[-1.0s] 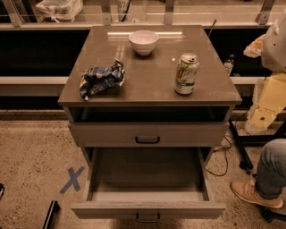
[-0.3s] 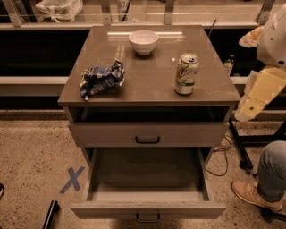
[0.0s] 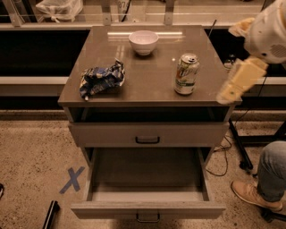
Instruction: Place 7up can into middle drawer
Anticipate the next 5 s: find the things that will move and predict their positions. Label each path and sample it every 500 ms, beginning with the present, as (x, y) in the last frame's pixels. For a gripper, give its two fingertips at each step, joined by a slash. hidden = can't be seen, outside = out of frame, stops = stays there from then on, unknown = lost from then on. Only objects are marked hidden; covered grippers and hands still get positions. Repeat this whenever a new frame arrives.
7up soda can: (186, 74) (186, 74) (186, 74) (186, 74) (186, 74) (183, 73) (174, 71) (171, 77) (168, 83) (185, 85) (168, 103)
white robot gripper with yellow fingers: (222, 100)/(231, 30) (193, 84)/(214, 28) (181, 80)/(208, 35) (179, 81)/(206, 43) (178, 77)/(198, 49) (175, 72)/(185, 53) (167, 69)/(172, 52) (163, 78)/(166, 53) (160, 86)/(159, 55) (176, 90)/(178, 56) (161, 107)/(164, 78)

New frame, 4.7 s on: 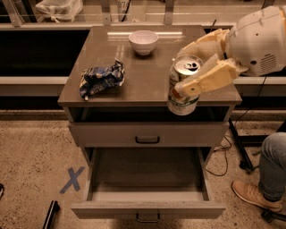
7up soda can: (185, 85) (160, 113) (157, 136) (162, 152) (161, 155) (165, 161) (167, 165) (163, 170) (159, 175) (156, 179) (156, 182)
white robot gripper with yellow fingers: (175, 89)/(177, 56) (154, 116)/(158, 88) (153, 140)/(157, 116) (157, 157)/(161, 134) (156, 160)/(160, 137) (160, 167)/(162, 145) (161, 170)/(164, 148) (158, 175)/(160, 155) (155, 180)/(157, 161) (152, 183)/(155, 166) (153, 187)/(155, 169)

